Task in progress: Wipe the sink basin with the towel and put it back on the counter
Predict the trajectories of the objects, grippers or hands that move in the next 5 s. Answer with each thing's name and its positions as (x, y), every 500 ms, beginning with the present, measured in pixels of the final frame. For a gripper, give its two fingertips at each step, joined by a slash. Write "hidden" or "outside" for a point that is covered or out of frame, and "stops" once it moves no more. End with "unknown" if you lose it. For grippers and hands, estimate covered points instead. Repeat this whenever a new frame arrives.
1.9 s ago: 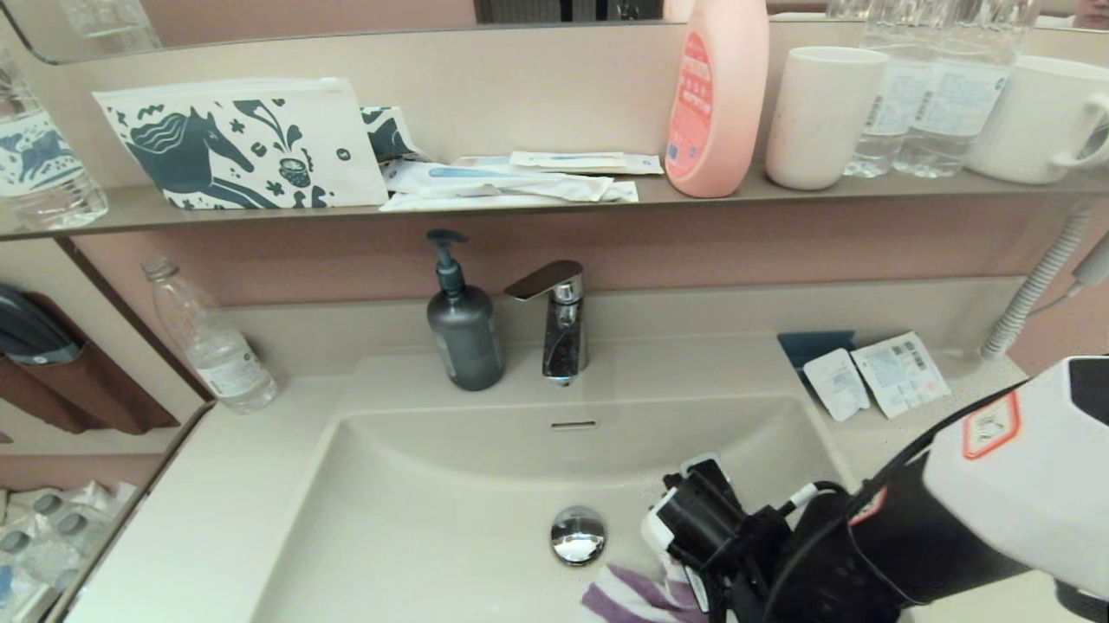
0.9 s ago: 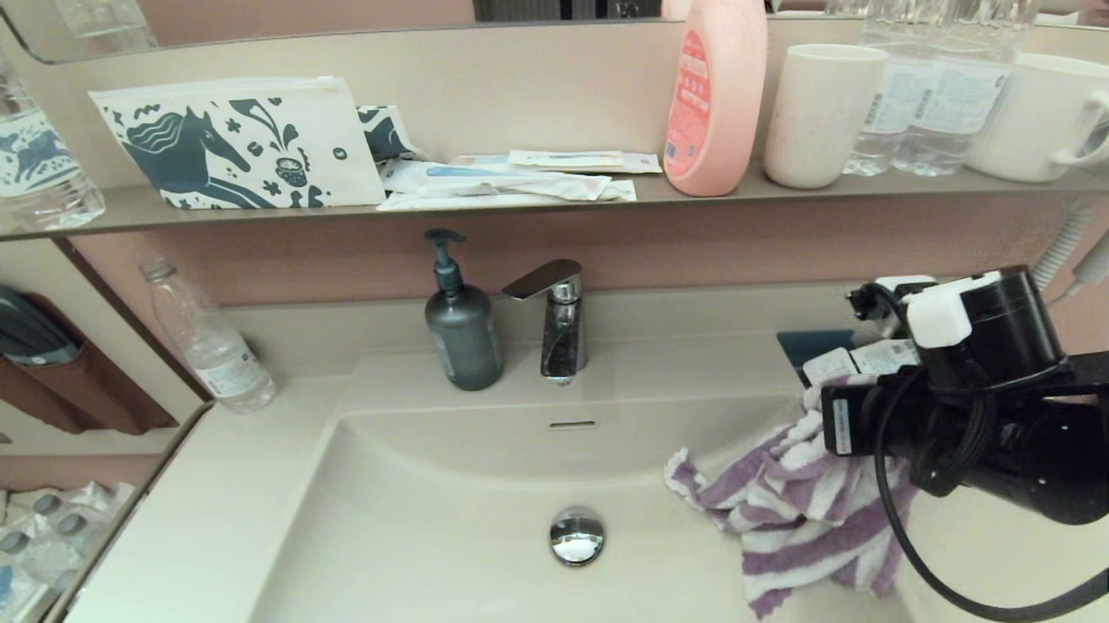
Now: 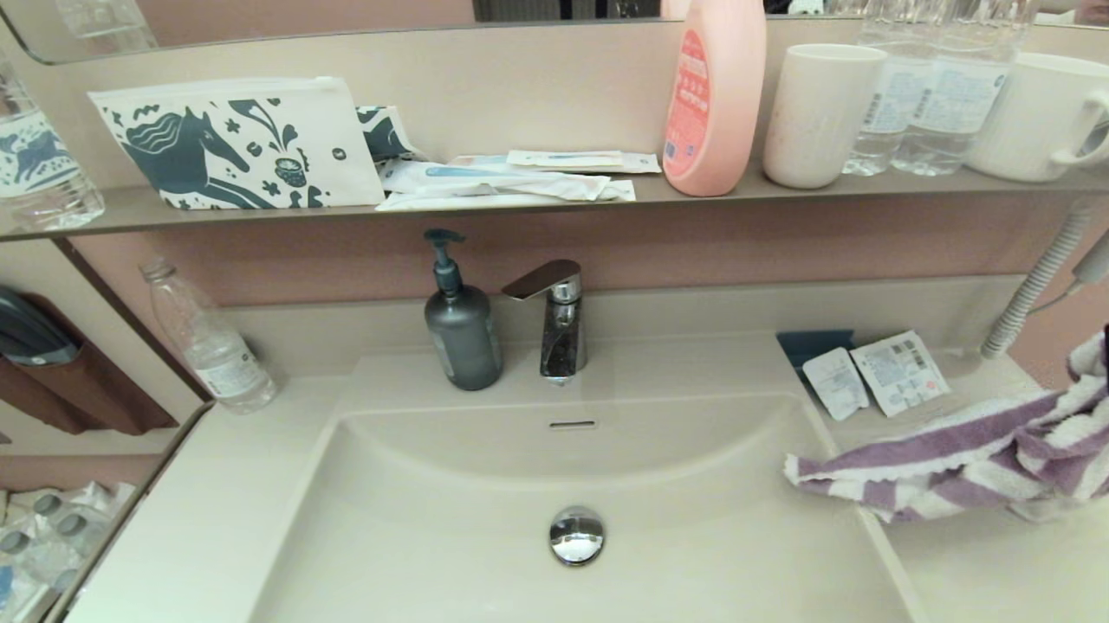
purple and white striped towel: (996, 455) (1025, 548) (1012, 559) (986, 561) (966, 567) (942, 562) (918, 533) (898, 486) (930, 459) (969, 461) (976, 459)
small white sachet: (835, 382) (835, 382) (835, 382) (835, 382) (835, 382) (825, 382) (823, 382) (823, 380) (857, 370) (872, 367) (867, 366)
large white printed sachet: (899, 374) (899, 374) (899, 374) (899, 374) (899, 374) (887, 374) (884, 374) (884, 372) (915, 379) (941, 382) (940, 380)
black robot gripper: outside outside (1048, 557)/(1057, 540) (974, 577)/(981, 559) (955, 590)/(963, 571) (926, 586)/(935, 567) (899, 540)/(907, 521) (876, 488)/(882, 469) (914, 461)/(920, 443) (954, 461)/(959, 444) (949, 455)/(954, 438)

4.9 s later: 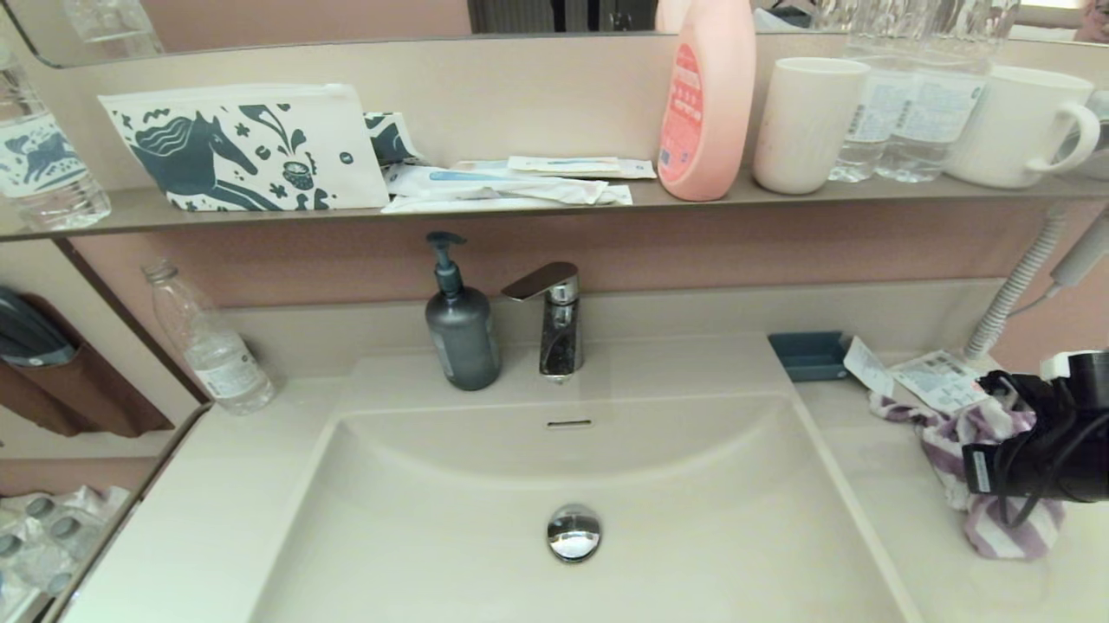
purple and white striped towel: (977, 464) (968, 431) (948, 419) (867, 425) (868, 429) (911, 431) (934, 455) (932, 497) (974, 528) (1003, 528) (1033, 528)
small white sachet: (868, 367) (863, 362) (861, 362) hidden hidden (867, 378) (894, 379) (891, 389) stops
large white printed sachet: (941, 382) (936, 366) (929, 360) (960, 363) (963, 363) hidden hidden (982, 370) stops
black robot gripper: (953, 460)/(958, 443) (924, 420)/(929, 404) (898, 405)/(905, 389) (818, 415)/(826, 397) (825, 415)/(832, 398) (870, 419)/(876, 401) (894, 443)/(901, 426) (893, 495)/(902, 477) (984, 566)/(993, 549) outside outside

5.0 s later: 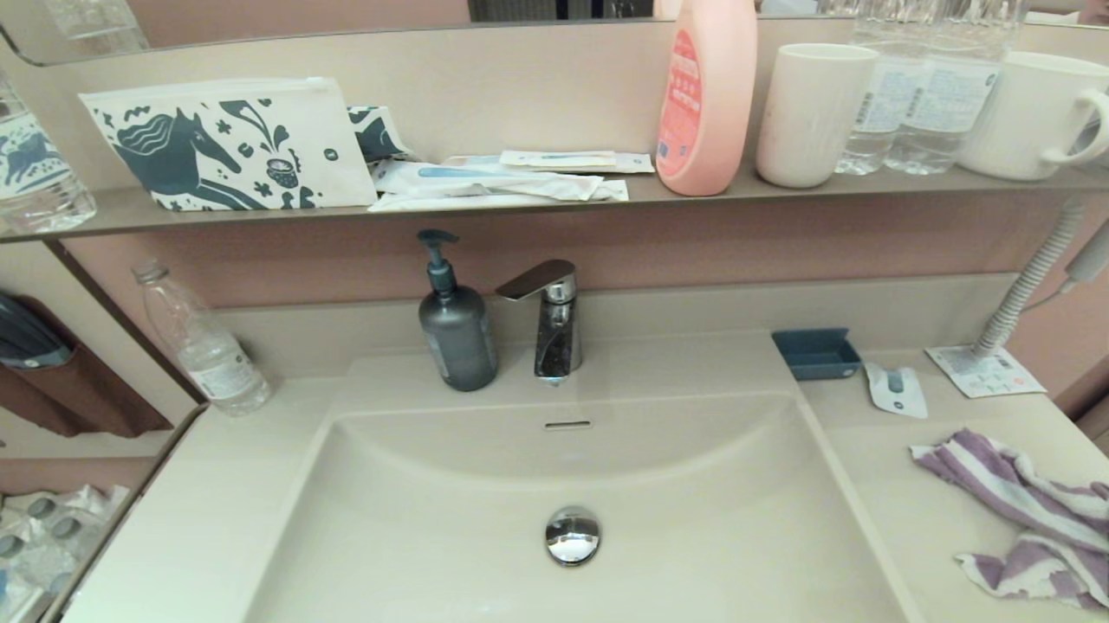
purple and white striped towel: (1033, 528) (979, 494) (942, 514) (961, 539) (991, 535) (984, 506) (931, 481) (917, 474) stops
black robot gripper: outside (970, 464)/(977, 447) (917, 517)/(926, 500) (996, 572)/(1005, 555) (1039, 539)/(1047, 522) (983, 464)/(990, 446) (900, 441)/(910, 419) (953, 419)/(980, 398) (1056, 445)/(1091, 417) outside outside

